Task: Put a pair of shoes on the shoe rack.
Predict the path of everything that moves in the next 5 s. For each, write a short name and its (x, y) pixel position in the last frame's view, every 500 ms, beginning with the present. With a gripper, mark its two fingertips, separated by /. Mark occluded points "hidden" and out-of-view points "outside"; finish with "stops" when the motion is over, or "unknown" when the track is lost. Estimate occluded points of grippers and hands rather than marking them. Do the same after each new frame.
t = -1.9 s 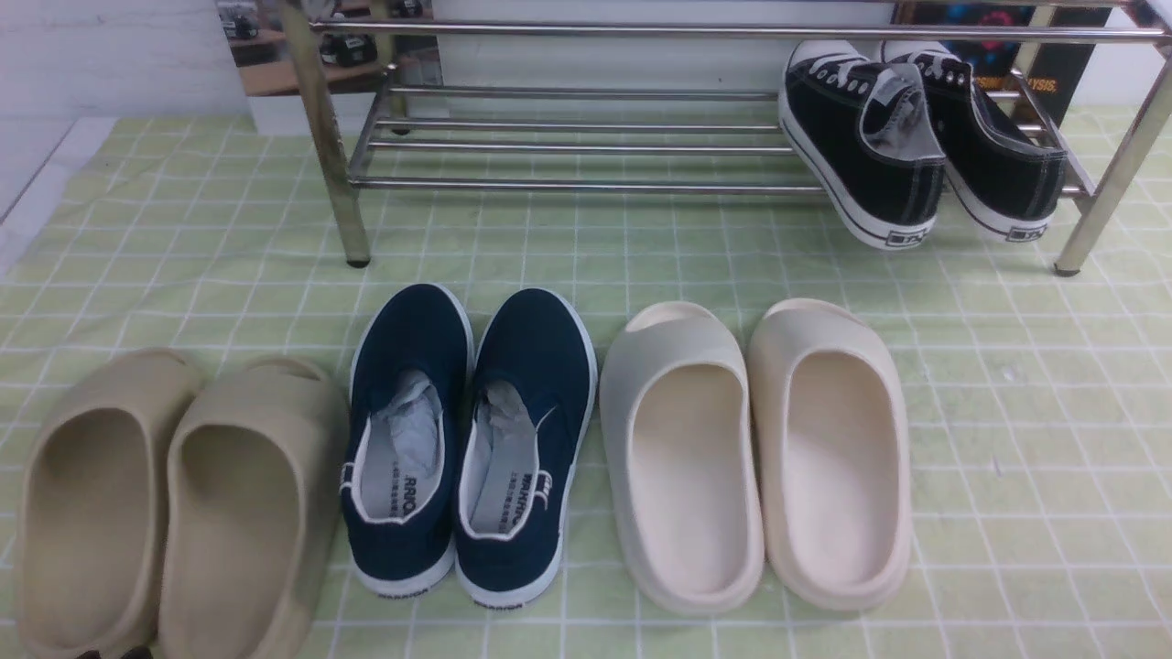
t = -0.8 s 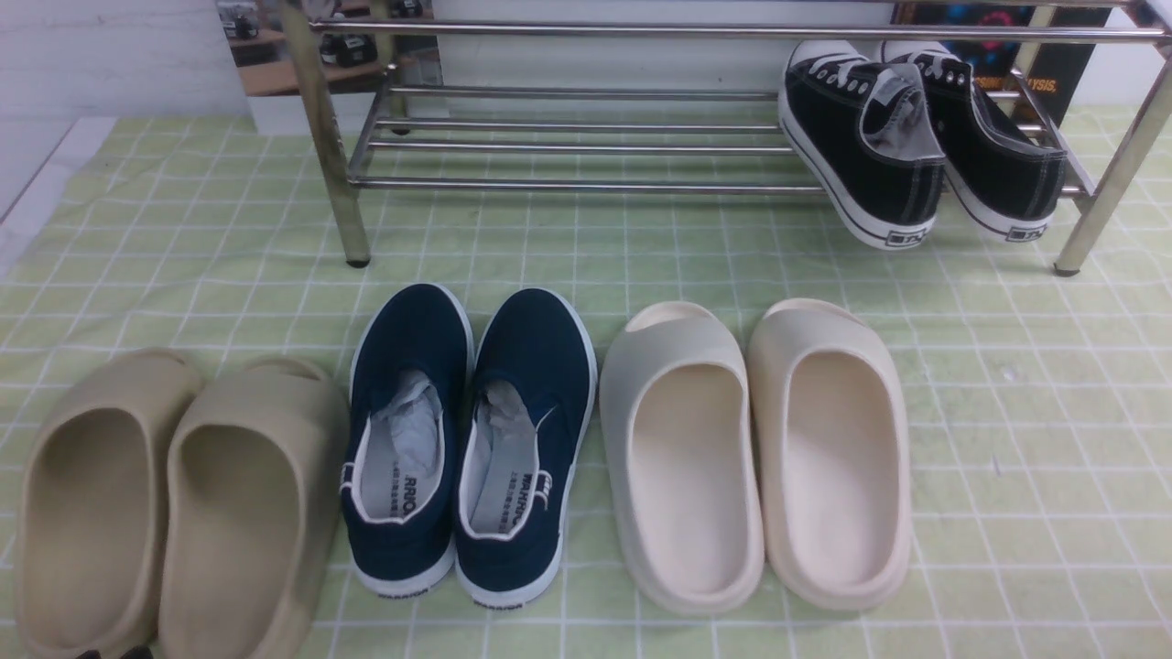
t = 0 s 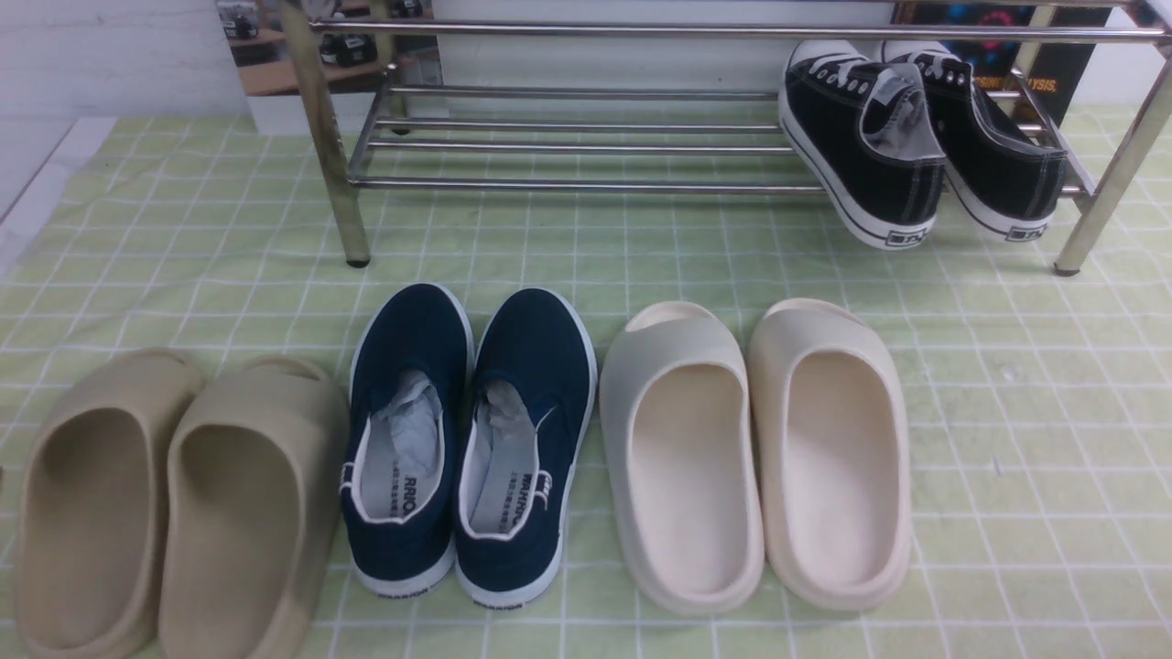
navy slip-on shoe: (407, 439) (407, 439) (407, 439) (407, 439) (412, 439) (445, 293) (505, 179) (520, 128) stops
navy slip-on shoe: (524, 445) (524, 445) (524, 445) (524, 445) (524, 445) (524, 445) (524, 445) (524, 445) (518, 432) (508, 411) (498, 389)
robot's left gripper: outside outside (304, 473)/(308, 472) (335, 487)/(378, 471) (398, 489)/(406, 487) (390, 298)/(398, 296) (477, 150)/(483, 148) (503, 102)/(509, 99) (434, 134)/(495, 115) (448, 431)/(507, 431) (483, 448)/(486, 448)

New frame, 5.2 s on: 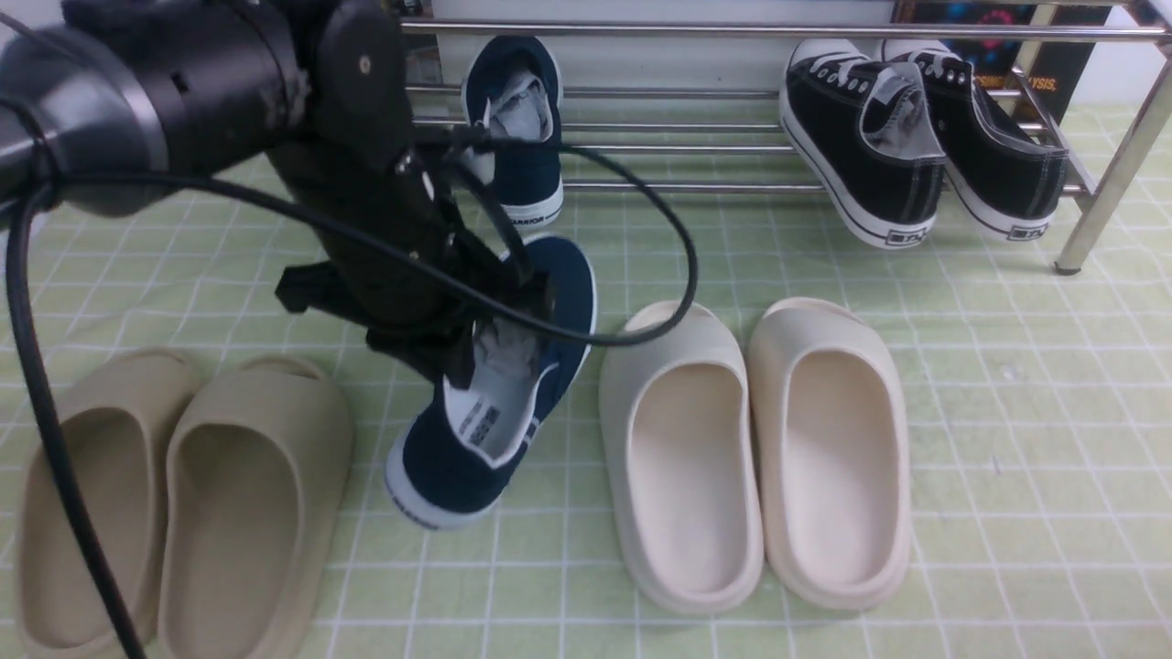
navy slip-on shoe: (513, 130) (513, 130) (513, 130) (513, 130) (513, 130) (511, 129) (506, 126) (502, 124) (498, 123) (491, 121) (480, 115)
navy slip-on shoe: (494, 381) (623, 214) (621, 118) (613, 119) (613, 119) (613, 119) (613, 119) (613, 119) (612, 119) (610, 119) (603, 123)
robot's left gripper: (477, 380)/(480, 380) (628, 212)/(631, 211) (609, 133)/(611, 132) (601, 119)/(639, 102) (595, 86)/(599, 85) (560, 201)/(561, 201) (533, 119)/(533, 119) (490, 98)/(491, 98) (459, 121)/(502, 106) (452, 116)/(458, 114) (446, 99)/(453, 96)

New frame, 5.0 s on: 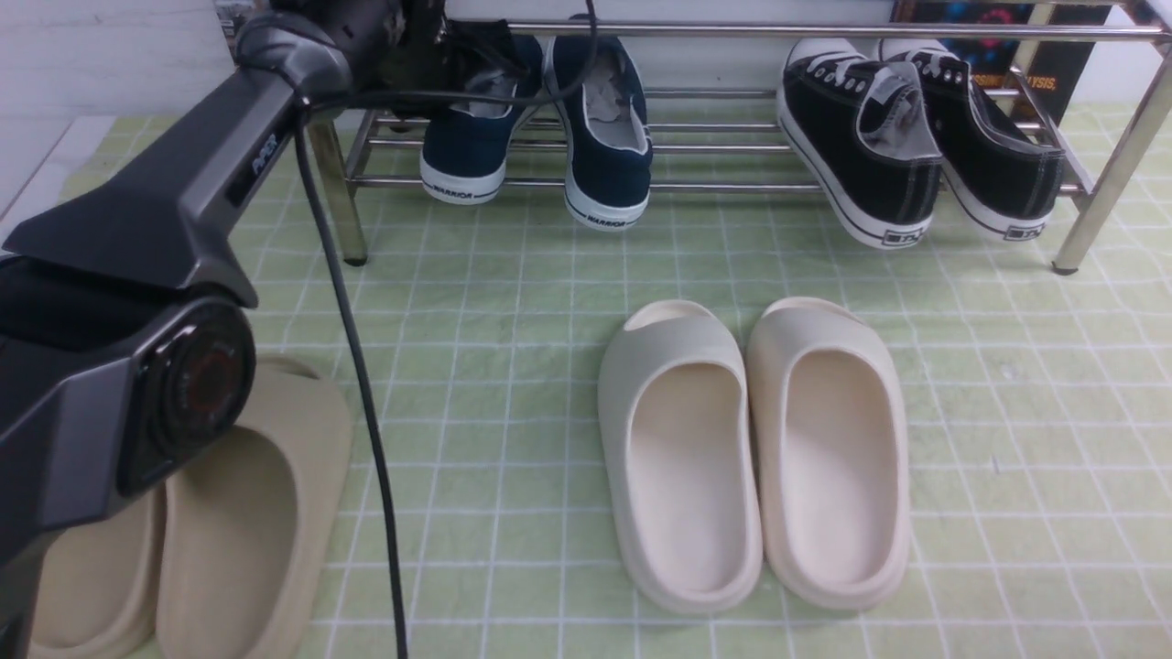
navy slip-on shoe: (603, 123) (597, 130) (596, 134) (595, 136) (592, 137) (588, 137) (583, 135) stops
robot's left gripper: (446, 99)/(453, 96) (449, 100)/(504, 73) (621, 128)/(629, 126) (596, 131)/(647, 121) (637, 195)/(645, 196) (623, 164)/(625, 164) (589, 108)/(638, 109) (525, 5)/(525, 5) (241, 50)/(242, 50) (270, 527)/(270, 527) (111, 578)/(111, 578)

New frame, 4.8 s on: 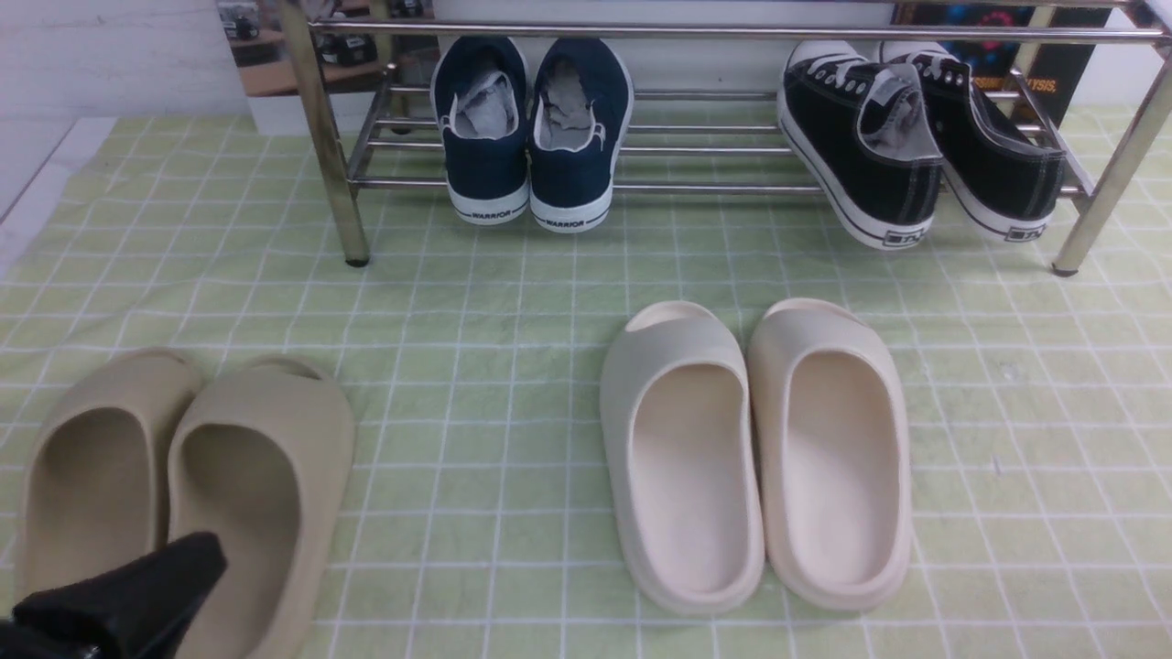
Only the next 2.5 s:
robot's left gripper: (225, 557)/(225, 557) outside outside stops

